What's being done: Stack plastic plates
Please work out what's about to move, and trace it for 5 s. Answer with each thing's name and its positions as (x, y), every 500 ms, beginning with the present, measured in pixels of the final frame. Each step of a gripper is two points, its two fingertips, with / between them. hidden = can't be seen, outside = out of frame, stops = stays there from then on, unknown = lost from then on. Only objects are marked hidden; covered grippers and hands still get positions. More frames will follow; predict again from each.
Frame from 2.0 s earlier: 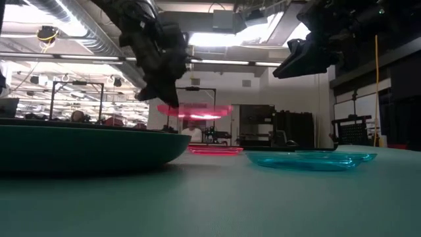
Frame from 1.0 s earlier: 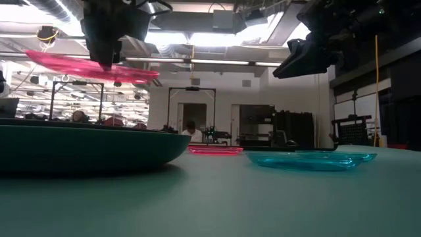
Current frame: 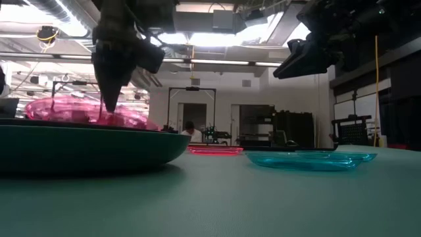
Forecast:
pink translucent plastic plate: (92, 117) (86, 123) (86, 129) hidden hidden hidden hidden hidden hidden hidden hidden
robot's left gripper: (111, 111)/(111, 111) (109, 124)/(109, 124) (110, 125)/(110, 124) (110, 123)/(110, 123) (118, 92)/(118, 90) (127, 54)/(126, 52) (130, 48)/(129, 45) stops
robot's right gripper: (278, 77)/(274, 76) (278, 77)/(274, 76) (278, 77)/(274, 76) (278, 77)/(274, 76) (276, 79)/(273, 78) (283, 80)/(281, 77) (316, 102)/(312, 101) (321, 116)/(313, 115) (321, 141)/(313, 140) (319, 151)/(311, 150) (320, 155)/(312, 154)

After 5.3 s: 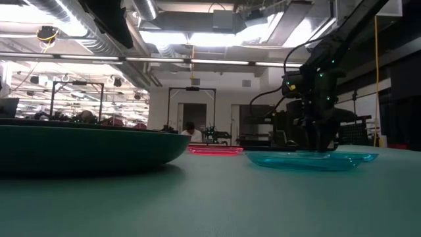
blue translucent plastic plate: (337, 157) (340, 157) (340, 157) (340, 157) (334, 156) (321, 154) (299, 150) (277, 144) (256, 138) (241, 133) (234, 132)
robot's left gripper: (131, 47)/(131, 44) (131, 47)/(131, 44) (131, 47)/(131, 44) (131, 47)/(131, 44) (132, 46)/(132, 44) (147, 36)/(147, 33) (158, 40)/(159, 37) (171, 47)/(173, 44) (197, 71)/(200, 69) (202, 105)/(210, 102) (201, 112)/(211, 108)
robot's right gripper: (319, 154)/(312, 154) (317, 154)/(314, 154) (316, 154)/(315, 154) (315, 154)/(315, 154) (314, 153)/(314, 153) (302, 151)/(302, 151) (286, 145)/(286, 145) (263, 135)/(263, 135) (242, 122)/(242, 122) (232, 114)/(232, 114) (231, 113)/(231, 113)

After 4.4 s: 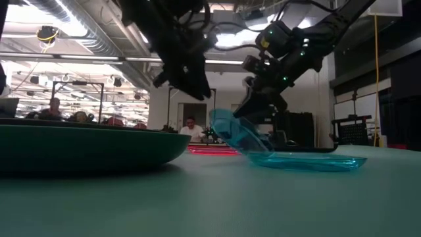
blue translucent plastic plate: (242, 133) (235, 133) (230, 133) (232, 129) (225, 111) (210, 85) (191, 66) (153, 79) (116, 91) (94, 105) (85, 115)
robot's left gripper: (203, 99)/(209, 96) (201, 112)/(211, 108) (203, 111)/(210, 108) (206, 110)/(207, 109) (206, 110)/(206, 109) (205, 106)/(205, 106) (167, 66)/(168, 66) (114, 65)/(114, 64) (119, 77)/(119, 77) (116, 95)/(116, 95) (112, 108)/(112, 108)
robot's right gripper: (234, 116)/(234, 116) (231, 113)/(231, 113) (230, 113)/(230, 113) (230, 113)/(230, 113) (229, 111)/(228, 109) (226, 81)/(225, 80) (229, 70)/(228, 69) stops

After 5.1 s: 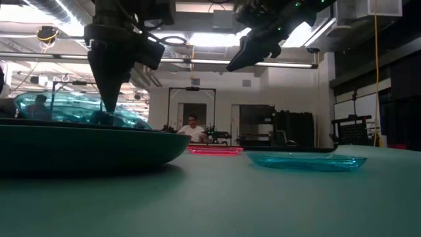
blue translucent plastic plate: (84, 117) (86, 128) hidden hidden hidden hidden hidden hidden hidden hidden hidden
robot's left gripper: (111, 112)/(111, 111) (113, 126)/(112, 126) (113, 126)/(113, 125) (111, 122)/(110, 121) (112, 111)/(111, 108) (114, 111)/(113, 109) (122, 111)/(122, 108) stops
robot's right gripper: (229, 70)/(228, 70) (229, 70)/(228, 70) (229, 70)/(228, 70) (229, 70)/(228, 70) (235, 76)/(235, 74) (242, 82)/(243, 82) (245, 105)/(247, 106) (243, 133)/(245, 134) (242, 140)/(244, 141) stops

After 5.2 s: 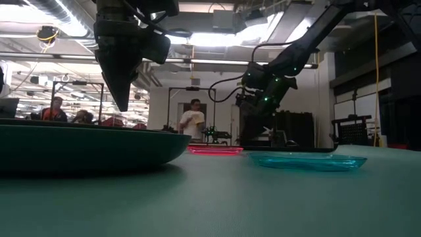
pink translucent plastic plate: (215, 151) (216, 147) (216, 151) (217, 151) (222, 152) (225, 151) (214, 147) (191, 136) (176, 123) (172, 118) (170, 116)
robot's left gripper: (124, 111)/(124, 108) (124, 111)/(124, 108) (125, 111)/(125, 108) (125, 111)/(125, 108) (124, 111)/(124, 108) (124, 111)/(124, 108) (128, 106)/(129, 102) (149, 89)/(153, 86) (157, 90)/(163, 88) stops
robot's right gripper: (241, 143)/(243, 143) (238, 151)/(240, 152) (237, 150)/(239, 151) (237, 150)/(239, 151) (238, 151)/(238, 151) (237, 151)/(237, 151) (220, 143)/(220, 143) (200, 122)/(200, 122) (184, 104)/(184, 104) (183, 103)/(183, 103) (180, 99)/(180, 99)

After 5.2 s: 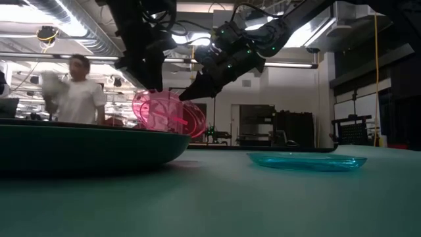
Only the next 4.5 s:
pink translucent plastic plate: (169, 115) (169, 115) (169, 116) (169, 116) (170, 117) (171, 118) (171, 118) (170, 116) (168, 113) (149, 55)
robot's left gripper: (154, 92)/(160, 91) (149, 94)/(155, 93) (149, 94)/(155, 93) (149, 103)/(155, 103) (149, 103)/(155, 103) (149, 103)/(154, 103) (150, 103)/(151, 103) (150, 103)/(150, 103) (150, 96)/(150, 96) (140, 53)/(140, 53)
robot's right gripper: (180, 99)/(180, 99) (180, 99)/(180, 99) (180, 99)/(180, 99) (180, 99)/(180, 99) (181, 99)/(181, 99) (182, 101)/(182, 101) (182, 101)/(182, 101) (181, 100)/(182, 100) (184, 92)/(185, 94) (205, 89)/(205, 90)

